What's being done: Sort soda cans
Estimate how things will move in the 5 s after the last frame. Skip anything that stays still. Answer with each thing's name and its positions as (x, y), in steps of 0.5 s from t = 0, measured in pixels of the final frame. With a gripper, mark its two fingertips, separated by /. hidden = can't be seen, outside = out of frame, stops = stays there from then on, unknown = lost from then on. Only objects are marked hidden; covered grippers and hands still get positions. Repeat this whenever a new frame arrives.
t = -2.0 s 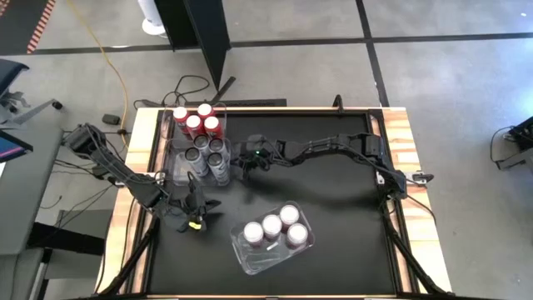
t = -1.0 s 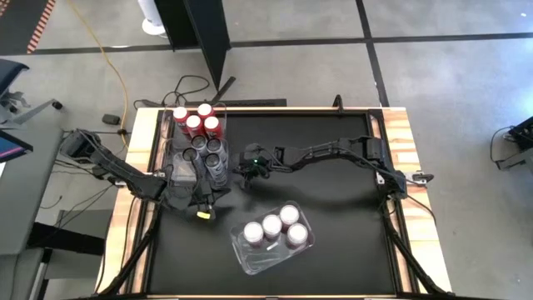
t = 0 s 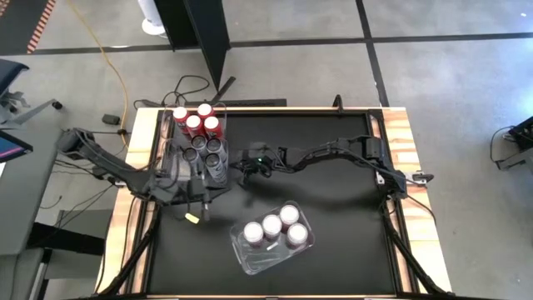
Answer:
left gripper: (230, 187)/(231, 189) (224, 183)/(225, 185) (223, 185)/(224, 187) (223, 185)/(224, 187) (223, 185)/(224, 187) (221, 186)/(222, 187) (221, 186)/(222, 188) (221, 187)/(222, 189) (222, 193)/(223, 194) (225, 205)/(225, 206) (223, 216)/(222, 218)
right gripper: (230, 167)/(230, 165) (230, 165)/(230, 163) (228, 167)/(228, 165) (228, 166)/(228, 164) (226, 170)/(226, 169) (223, 169)/(223, 167) (228, 170)/(228, 168) (237, 169)/(237, 167) (261, 172)/(261, 170) (298, 186)/(299, 185) (311, 212)/(312, 210)

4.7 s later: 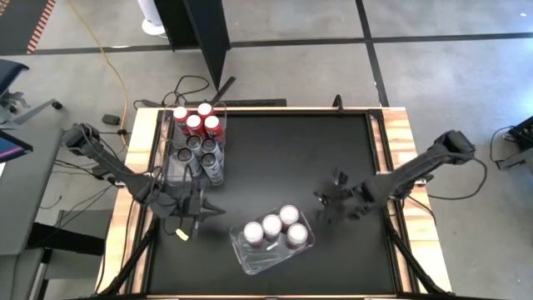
clear bin of dark red cans: (272, 238) (270, 238) (264, 238) (245, 236) (224, 234) (203, 227) stops
left gripper: (226, 211)/(226, 212) (221, 220)/(220, 221) (217, 226)/(217, 227) (218, 225)/(217, 227) (218, 225)/(217, 227) (218, 225)/(217, 227) (218, 225)/(217, 227) (208, 217)/(208, 219) (198, 210)/(199, 211) (192, 207)/(193, 208) (193, 229)/(195, 230)
right gripper: (314, 194)/(315, 193) (309, 223)/(310, 221) (300, 242)/(301, 240) (282, 241)/(283, 239) (261, 238)/(262, 237) (239, 225)/(240, 223) (242, 226)/(243, 224) (242, 235)/(243, 234) (241, 245)/(242, 243) (240, 251)/(241, 249) (238, 247)/(239, 245)

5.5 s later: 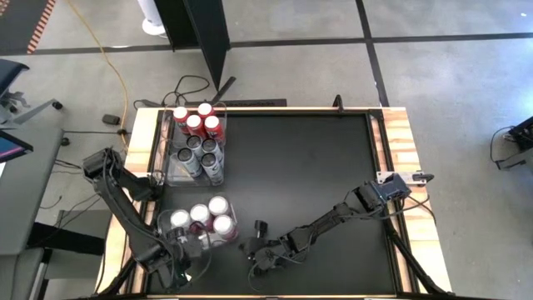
clear bin of dark red cans: (198, 224) (195, 220) (192, 217) (190, 215) (189, 214) (188, 212) stops
left gripper: (181, 232)/(182, 232) (176, 228)/(178, 228) (172, 224)/(173, 223) (167, 223)/(168, 222) (161, 221)/(163, 221) (157, 217)/(158, 216) (158, 214)/(160, 213) (173, 218)/(174, 219) (199, 225)/(199, 227) (198, 215)/(198, 217) (197, 213)/(197, 214)
right gripper: (237, 247)/(238, 245) (233, 244)/(233, 242) (228, 241)/(228, 239) (225, 237)/(225, 235) (222, 230)/(222, 228) (220, 222)/(220, 221) (220, 221)/(220, 220) (220, 222)/(220, 220) (220, 223)/(220, 222) (218, 221)/(218, 219) (220, 216)/(220, 215)

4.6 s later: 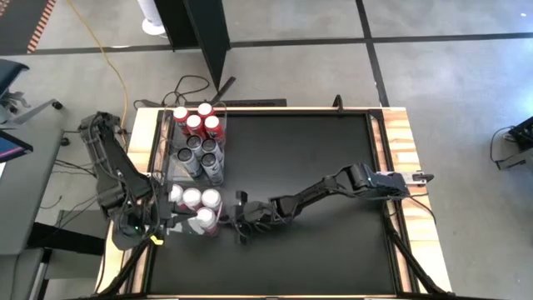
left gripper: (197, 213)/(197, 215) (197, 212)/(197, 214) (197, 212)/(197, 213) (196, 212)/(196, 213) (196, 212)/(196, 213) (196, 212)/(196, 213) (196, 211)/(196, 213) (196, 211)/(196, 212) (195, 207)/(195, 209) (193, 200)/(193, 202) (190, 192)/(190, 194)
right gripper: (218, 220)/(218, 218) (220, 215)/(220, 214) (222, 211)/(222, 210) (221, 213)/(221, 212) (219, 224)/(219, 222) (218, 234)/(218, 232) (214, 235)/(215, 233) (212, 234)/(213, 232) (215, 232)/(216, 231) (218, 230)/(218, 229) (220, 228)/(220, 227)

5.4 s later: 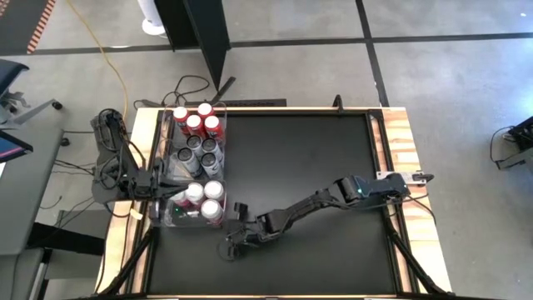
left gripper: (188, 186)/(188, 187) (185, 186)/(185, 187) (182, 186)/(182, 188) (183, 188)/(183, 190) (183, 190)/(183, 191) (186, 192)/(186, 194) (197, 209)/(197, 211) (212, 204)/(212, 206) (194, 181)/(194, 182) (196, 181)/(196, 182) (196, 191)/(196, 193)

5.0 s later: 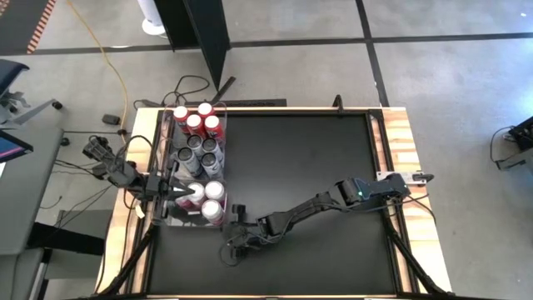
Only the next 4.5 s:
right gripper: (220, 228)/(220, 227) (216, 243)/(216, 242) (212, 258)/(212, 257) (269, 206)/(269, 204) (296, 187)/(296, 186) (313, 176)/(313, 175) (319, 175)/(319, 173) (328, 173)/(328, 172) stops

